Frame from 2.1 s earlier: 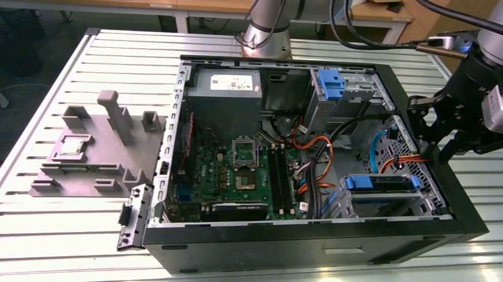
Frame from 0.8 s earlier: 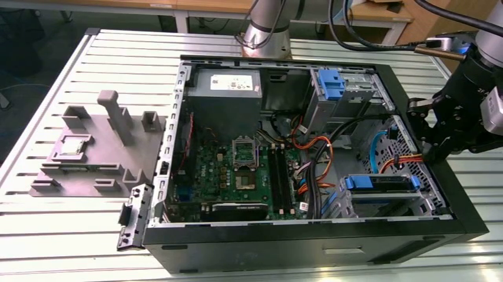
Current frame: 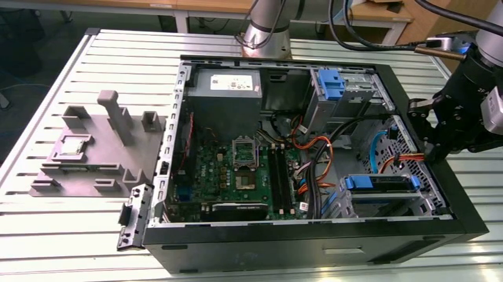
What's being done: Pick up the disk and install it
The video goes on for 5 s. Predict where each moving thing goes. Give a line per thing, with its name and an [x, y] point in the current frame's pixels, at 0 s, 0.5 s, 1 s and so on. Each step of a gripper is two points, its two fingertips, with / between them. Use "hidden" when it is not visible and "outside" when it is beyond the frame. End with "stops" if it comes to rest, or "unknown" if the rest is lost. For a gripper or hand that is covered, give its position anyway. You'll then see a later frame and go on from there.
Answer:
black robot gripper: [426, 159]/[429, 163] [427, 158]/[430, 162] [428, 158]/[431, 162] [428, 157]/[431, 161] [426, 157]/[429, 161] [422, 157]/[425, 161] [422, 157]/[425, 161] [422, 157]/[425, 161] [422, 157]/[425, 161] [419, 159]/[423, 163] [416, 159]/[420, 163]

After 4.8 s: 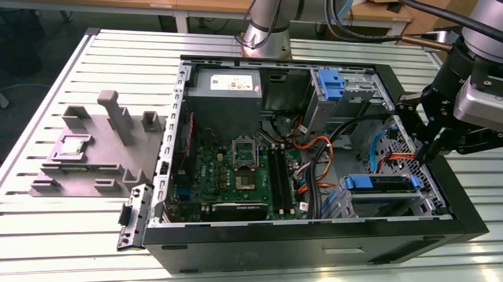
black robot gripper: [416, 159]/[420, 163] [416, 159]/[420, 163] [416, 159]/[420, 163] [415, 160]/[419, 164] [415, 161]/[419, 165] [414, 162]/[419, 166] [414, 163]/[418, 167] [412, 164]/[417, 168] [407, 165]/[412, 170] [405, 166]/[410, 171] [404, 167]/[409, 172]

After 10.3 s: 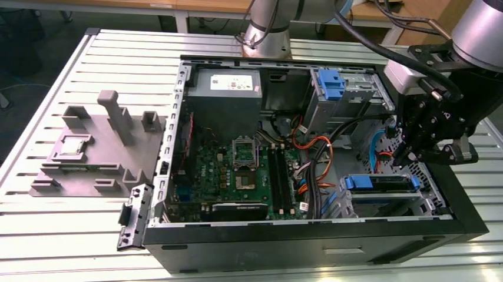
black robot gripper: [392, 162]/[397, 166] [392, 162]/[397, 166] [392, 163]/[396, 167] [391, 163]/[396, 167] [391, 164]/[396, 168] [391, 166]/[396, 170] [391, 168]/[396, 172] [391, 170]/[395, 174] stops

